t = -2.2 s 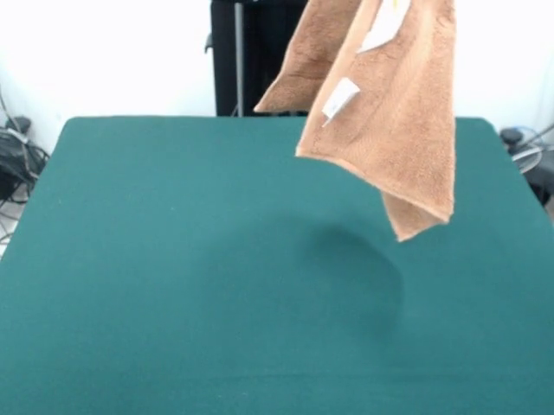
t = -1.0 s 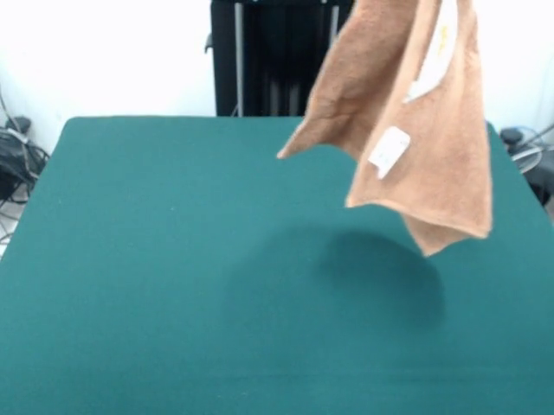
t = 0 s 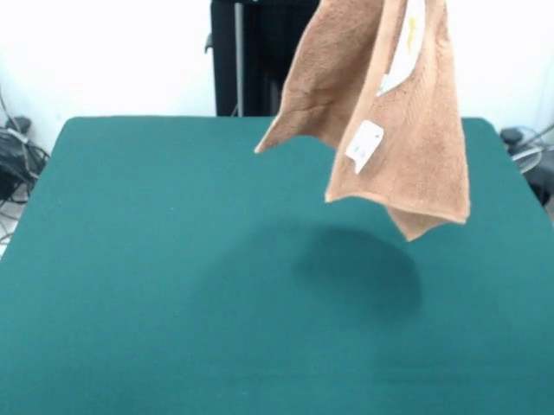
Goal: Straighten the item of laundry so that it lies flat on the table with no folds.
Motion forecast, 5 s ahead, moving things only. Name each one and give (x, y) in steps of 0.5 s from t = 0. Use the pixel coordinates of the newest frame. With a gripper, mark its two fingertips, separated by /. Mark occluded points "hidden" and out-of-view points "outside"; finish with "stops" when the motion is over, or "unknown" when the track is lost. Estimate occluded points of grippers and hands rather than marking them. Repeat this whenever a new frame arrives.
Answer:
orange towel: (383, 99) (322, 118) (307, 123) (300, 131) (285, 127) (280, 114) (262, 100) (257, 109) (231, 134) (186, 149) (178, 160)

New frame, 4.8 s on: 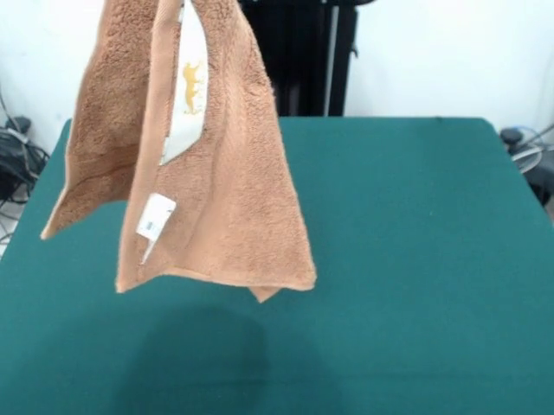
orange towel: (183, 156) (170, 165) (176, 170) (156, 180) (138, 193) (119, 208) (99, 227) (106, 233) (124, 221) (153, 208) (180, 194)

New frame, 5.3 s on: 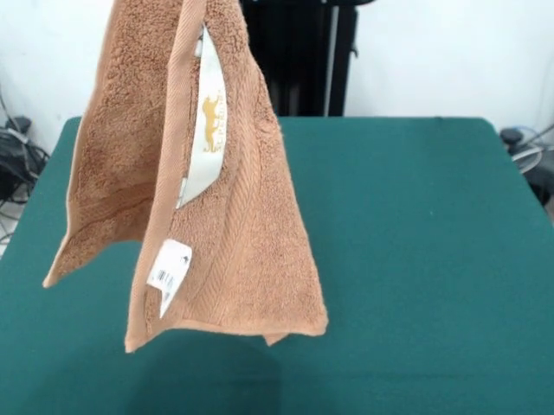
orange towel: (196, 185) (190, 179) (209, 179) (204, 175) (212, 172) (224, 170) (236, 170) (262, 174) (296, 177) (315, 182) (318, 188)
gripper: outside outside outside outside outside outside outside outside (342, 5)/(342, 5) (373, 18)/(373, 18) (374, 35)/(374, 35)

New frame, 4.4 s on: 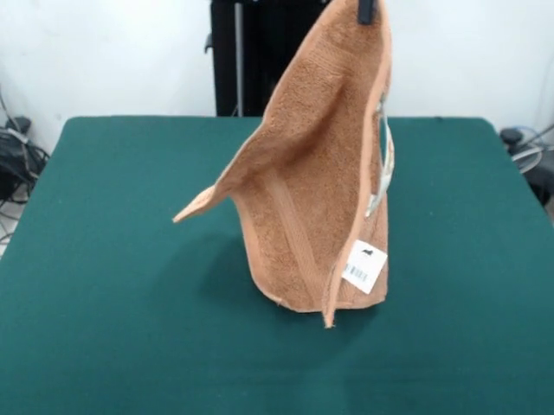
orange towel: (314, 182) (317, 188) (320, 190) (316, 185) (318, 180) (329, 179) (346, 182) (365, 184) (362, 183) (359, 186) (357, 194)
gripper: (373, 18)/(373, 18) (374, 35)/(374, 35) (367, 48)/(367, 48) (354, 45)/(354, 45) (360, 35)/(360, 35) (383, 37)/(383, 37) (395, 52)/(395, 52) (404, 63)/(404, 63) (408, 68)/(408, 68) (401, 75)/(401, 75) (394, 82)/(395, 83)

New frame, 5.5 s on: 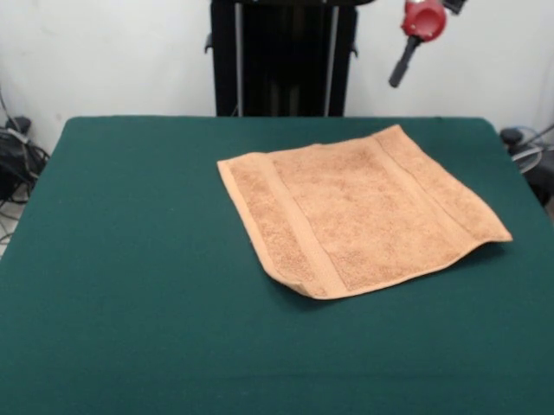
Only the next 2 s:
gripper: (393, 83)/(395, 85) (390, 82)/(392, 84) (386, 69)/(381, 68) (345, 62)/(324, 61) (319, 84)/(292, 86)

